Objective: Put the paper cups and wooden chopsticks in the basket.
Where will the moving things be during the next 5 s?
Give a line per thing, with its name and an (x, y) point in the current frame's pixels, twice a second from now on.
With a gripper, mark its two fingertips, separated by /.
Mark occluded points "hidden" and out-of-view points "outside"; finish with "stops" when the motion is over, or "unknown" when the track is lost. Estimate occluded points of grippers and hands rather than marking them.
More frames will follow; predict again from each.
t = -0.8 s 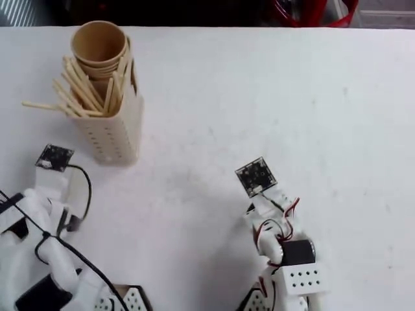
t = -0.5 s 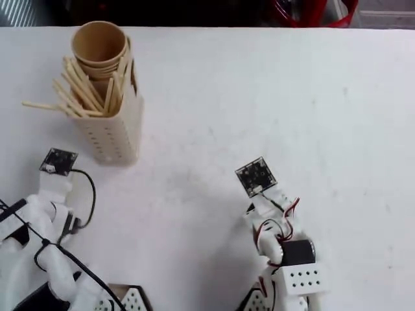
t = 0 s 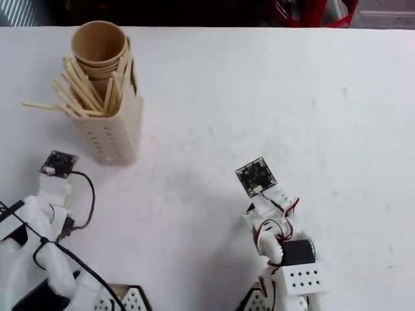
wooden chopstick: hidden (53, 197) (53, 197) (53, 197) (53, 199) hidden hidden hidden hidden (77, 40) (78, 59)
left gripper: (59, 208)/(66, 211) (13, 205)/(21, 207) (25, 201)/(35, 206) (38, 198)/(49, 206) (43, 202)/(49, 207) (19, 187)/(24, 191) outside outside outside (80, 54)/(88, 52) (67, 90)/(95, 85)

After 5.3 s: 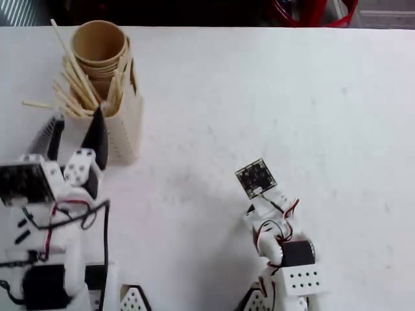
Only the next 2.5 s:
left gripper: (60, 112)/(100, 105) (91, 149)/(121, 148) (109, 183)/(125, 181) (112, 196)/(118, 196) stops
right gripper: (248, 203)/(254, 200) (263, 199)/(268, 197) (263, 203)/(268, 201) stops

